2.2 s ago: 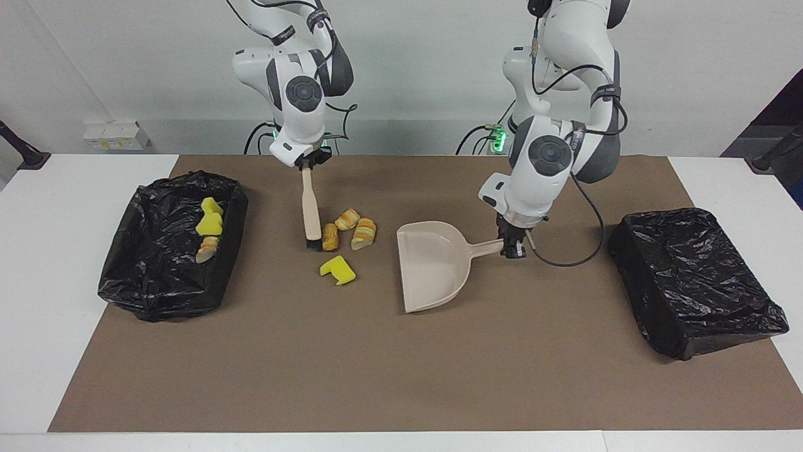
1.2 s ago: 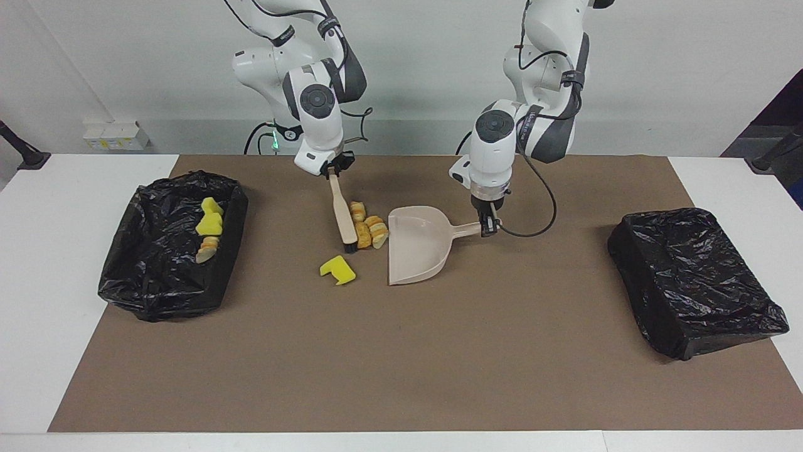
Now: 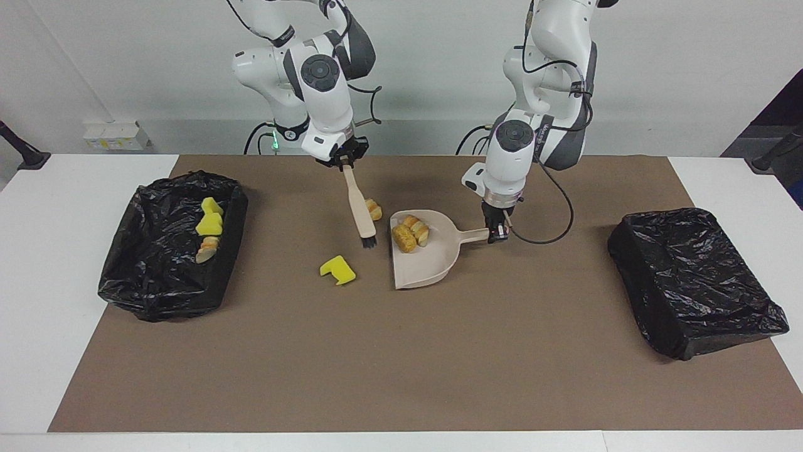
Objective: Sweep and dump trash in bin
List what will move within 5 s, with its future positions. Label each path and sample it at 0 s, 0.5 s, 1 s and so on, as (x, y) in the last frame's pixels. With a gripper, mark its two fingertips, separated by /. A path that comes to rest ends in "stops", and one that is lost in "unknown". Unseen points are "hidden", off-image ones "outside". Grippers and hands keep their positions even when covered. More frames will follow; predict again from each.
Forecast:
beige hand brush: (358, 203) (344, 194) (348, 188) (354, 189) (373, 192) (395, 194) (393, 189) (357, 186) (388, 187) (389, 201) (350, 238)
beige dustpan: (429, 247) (451, 247) (460, 239) (444, 232) (440, 229) (436, 225) (435, 223) (435, 223) (435, 223) (435, 227) (435, 238)
golden nugget-shaped pastry: (404, 239) (425, 236) (437, 229) (426, 225) (422, 222) (418, 218) (420, 218) (420, 218) (425, 222) (430, 228) (430, 239)
small croissant piece: (370, 210) (370, 210) (370, 210) (370, 210) (379, 210) (388, 210) (391, 205) (391, 205) (404, 205) (416, 208) (414, 219)
striped bread piece: (417, 230) (436, 228) (447, 220) (436, 215) (432, 212) (428, 208) (428, 208) (428, 208) (434, 210) (439, 215) (438, 224)
robot's left gripper: (489, 234)/(492, 243) (513, 238)/(516, 248) (521, 230)/(524, 240) (504, 220)/(506, 229) (494, 210)/(496, 219) (493, 210)/(496, 219) (492, 212)/(495, 220) (493, 212)/(495, 220) (493, 212)/(495, 221) (492, 214)/(494, 223) (496, 220)/(499, 229)
robot's right gripper: (341, 169)/(350, 167) (325, 155)/(333, 153) (341, 153)/(349, 152) (345, 153)/(353, 152) (360, 156)/(368, 154) (395, 160)/(404, 159) (381, 150)/(390, 149) (346, 150)/(354, 149) (391, 153)/(399, 152) (381, 158)/(389, 156) (293, 220)/(302, 216)

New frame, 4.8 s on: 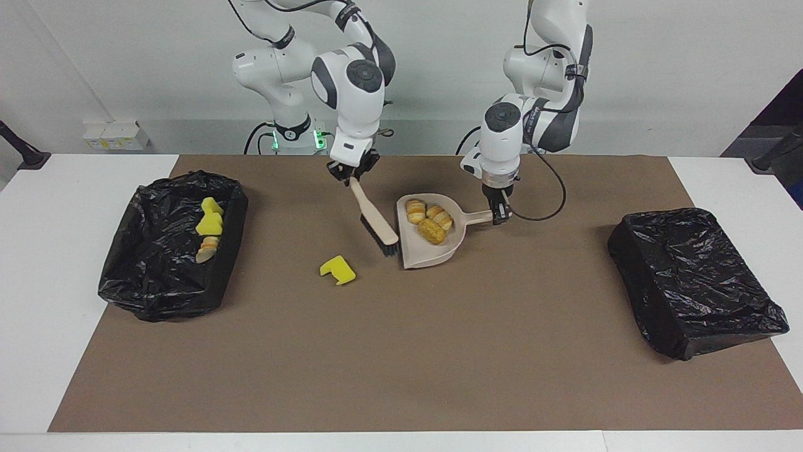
beige hand brush: (373, 216) (326, 262) (332, 270) (385, 246) (389, 229) (376, 215) (386, 201) (408, 185) (416, 190) stops
beige dustpan: (435, 230) (434, 247) (430, 254) (428, 254) (432, 253) (442, 253) (470, 248) (509, 238) (580, 240) (644, 234) (703, 235)
golden nugget-shaped pastry: (430, 231) (430, 248) (426, 256) (431, 259) (438, 263) (448, 265) (478, 261) (519, 253) (593, 255) (657, 248) (709, 249)
small croissant piece: (415, 211) (413, 227) (408, 235) (410, 235) (415, 237) (423, 239) (449, 232) (484, 220) (552, 221) (613, 218) (666, 221)
striped bread piece: (439, 217) (437, 232) (434, 239) (434, 239) (438, 239) (447, 240) (475, 236) (512, 226) (582, 227) (645, 222) (700, 221)
yellow and green sponge piece: (338, 270) (338, 270) (357, 263) (398, 253) (413, 254) (420, 258) (448, 253) (488, 243) (560, 246) (623, 241) (671, 245)
robot's left gripper: (494, 216)/(496, 225) (498, 228)/(502, 238) (487, 230)/(491, 240) (487, 230)/(491, 240) (491, 238)/(493, 248) (504, 244)/(507, 254) (532, 244)/(535, 255) (577, 233)/(581, 244) (652, 227)/(658, 239) (722, 218)/(728, 229) (795, 206)/(802, 218)
robot's right gripper: (346, 185)/(354, 182) (258, 247)/(268, 242) (300, 232)/(308, 227) (376, 209)/(384, 206) (376, 193)/(385, 191) (361, 174)/(371, 171) (367, 150)/(376, 149) (399, 150)/(408, 148) (410, 158)/(418, 157) (406, 163)/(415, 162) (402, 164)/(421, 162)

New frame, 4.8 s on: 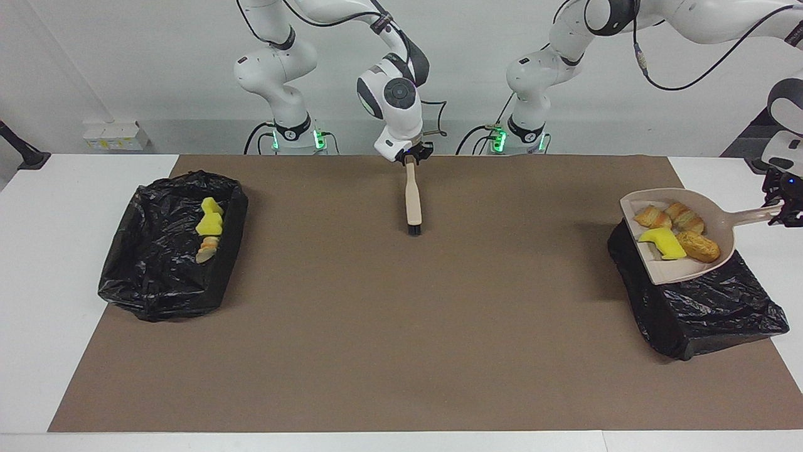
beige dustpan: (684, 234) (744, 237) (764, 236) (725, 230) (633, 239) (544, 259) (473, 278) (430, 292) (415, 292) stops
golden nugget-shaped pastry: (698, 246) (733, 256) (698, 280) (685, 289) stops
small croissant piece: (652, 218) (695, 226) (668, 240) (657, 245) stops
striped bread piece: (685, 220) (730, 225) (693, 241) hidden (679, 247) stops
yellow and green sponge piece: (661, 242) (691, 251) (669, 267) (661, 272) stops
robot's left gripper: (769, 209)/(777, 221) outside outside outside (720, 195)/(729, 207) (599, 207)/(609, 216) (501, 215)/(512, 221) (448, 227)/(459, 231) (418, 230)/(429, 232) (421, 224)/(454, 229) (470, 229)/(508, 232)
robot's right gripper: (404, 164)/(417, 163) (401, 166)/(431, 162) (342, 203)/(376, 202) (281, 201)/(320, 206) (226, 158)/(270, 164) (210, 150)/(252, 155) (193, 152)/(237, 156) (180, 157)/(225, 162) (170, 166)/(215, 172) (170, 166)/(215, 172) (177, 167)/(222, 172)

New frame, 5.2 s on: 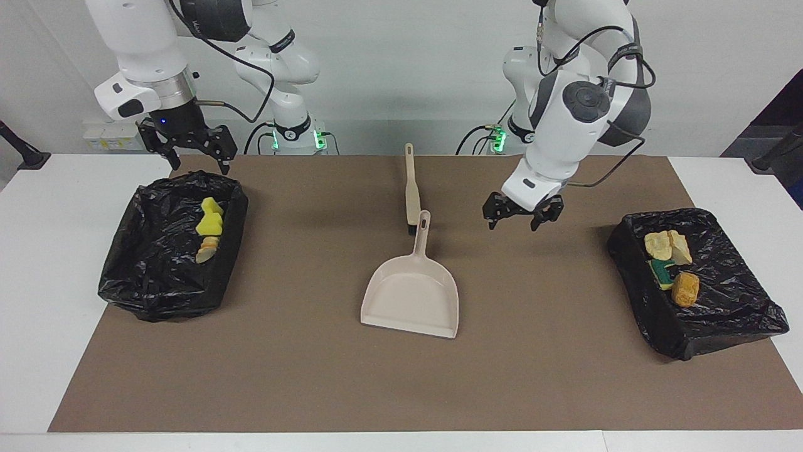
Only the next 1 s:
robot's left gripper: (494, 227)/(532, 228) (577, 207)/(618, 208) (625, 158)/(666, 156)

